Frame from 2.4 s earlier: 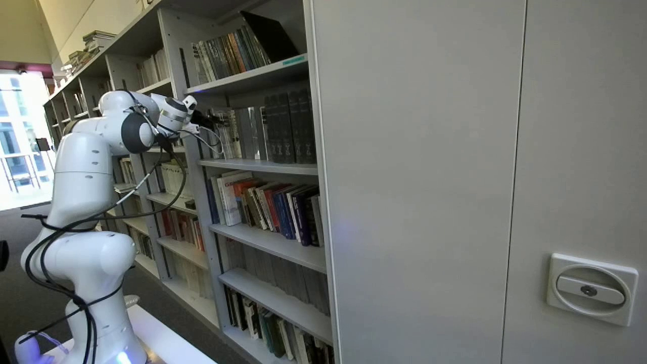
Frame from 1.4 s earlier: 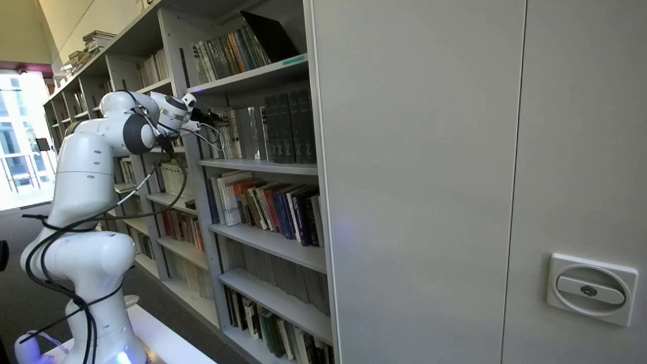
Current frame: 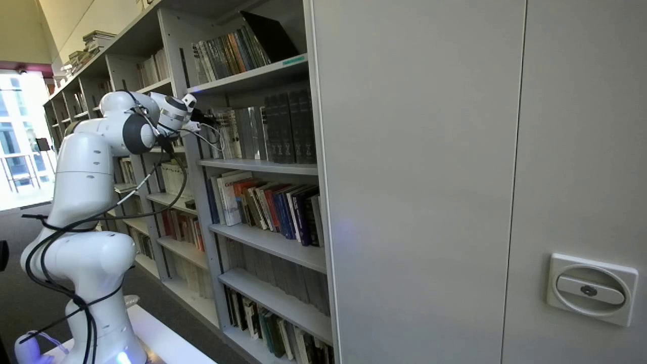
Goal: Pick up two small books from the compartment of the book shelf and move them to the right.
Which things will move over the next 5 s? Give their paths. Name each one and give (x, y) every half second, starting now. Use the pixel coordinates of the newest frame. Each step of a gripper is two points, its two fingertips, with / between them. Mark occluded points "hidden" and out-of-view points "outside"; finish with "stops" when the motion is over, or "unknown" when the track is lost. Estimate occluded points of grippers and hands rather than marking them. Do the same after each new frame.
thin white book: (239, 133) (239, 133) (239, 133) (239, 133) (239, 133) (239, 133) (238, 133) (236, 132) (232, 132) (227, 132) (225, 132)
gripper: (220, 124)/(220, 124) (221, 123)/(217, 125) (219, 121)/(209, 126) (220, 119)/(210, 124) (224, 118)/(215, 123) (224, 120)/(221, 121) (222, 120)/(221, 121) (216, 122)/(215, 122) (212, 121)/(211, 121) (207, 122)/(207, 122) (202, 122)/(202, 122)

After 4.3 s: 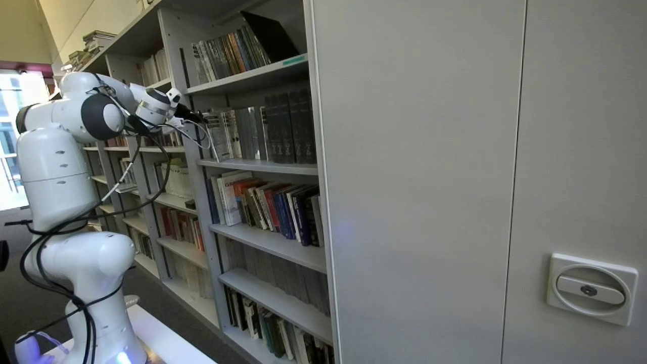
thin white book: (228, 132) (225, 132) (226, 131) (228, 129) (243, 129) (249, 127) (246, 126) (241, 129) (236, 133) (231, 134) (222, 126)
gripper: (208, 122)/(208, 122) (204, 122)/(203, 122) (199, 122)/(199, 122) (205, 118)/(205, 118) (220, 118)/(221, 119) (229, 116)/(230, 116) (231, 114)/(231, 114) (221, 116)/(221, 116) (218, 121)/(218, 122) (214, 121)/(213, 121) (201, 110)/(201, 110)

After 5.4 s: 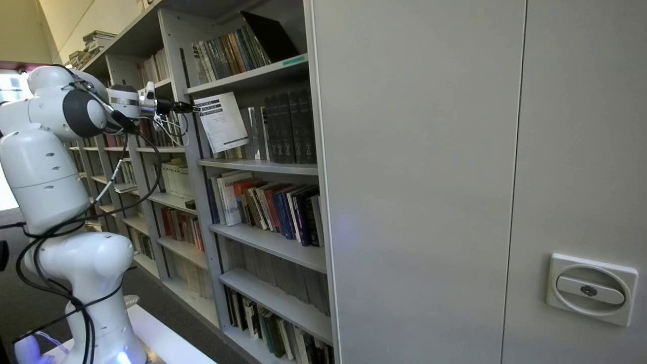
thin white book: (221, 122) (226, 127) (227, 133) (227, 133) (233, 133) (247, 124) (248, 121) (241, 124) (246, 129) stops
gripper: (202, 109)/(201, 109) (207, 114)/(206, 114) (209, 118)/(209, 118) (208, 119)/(208, 119) (213, 119)/(213, 119) (228, 107)/(228, 107) (229, 104)/(229, 104) (218, 108)/(218, 108) (226, 112)/(226, 113) stops

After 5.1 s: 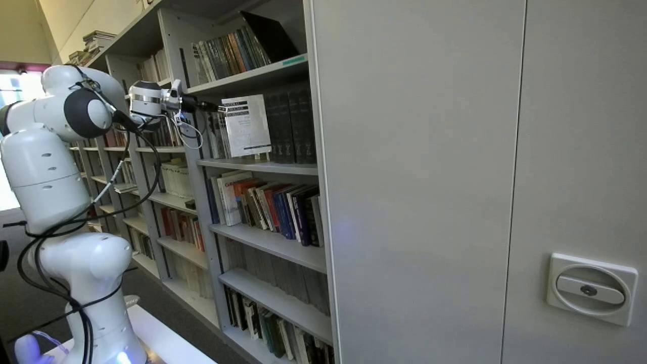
thin white book: (247, 125) (248, 126) (249, 128) (249, 128) (256, 128) (263, 128) (268, 128) (271, 130) (273, 131) stops
gripper: (228, 109)/(228, 109) (230, 110)/(230, 110) (230, 111)/(230, 112) (229, 112)/(229, 112) (237, 112)/(237, 112) (245, 111)/(245, 111) (251, 111)/(251, 111) (255, 113)/(255, 113) (257, 115)/(257, 115) (260, 113)/(261, 113) (261, 111)/(262, 111)

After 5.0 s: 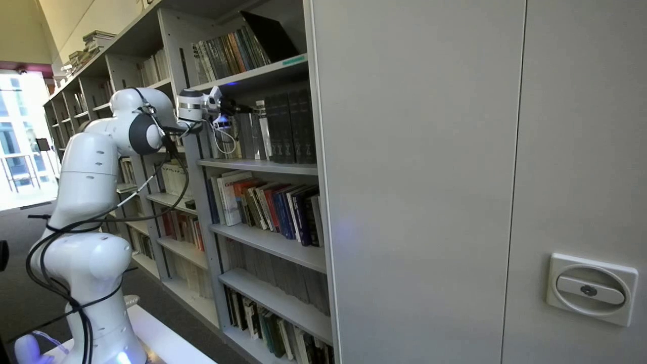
gripper: (261, 111)/(262, 111) (264, 112)/(264, 112) (268, 116)/(268, 116) (269, 116)/(269, 116) (266, 112)/(269, 113) (260, 107)/(266, 108) (250, 100)/(254, 101) (236, 106)/(238, 109) (220, 125)/(219, 126) (210, 139)/(209, 142) (209, 140)/(208, 143)

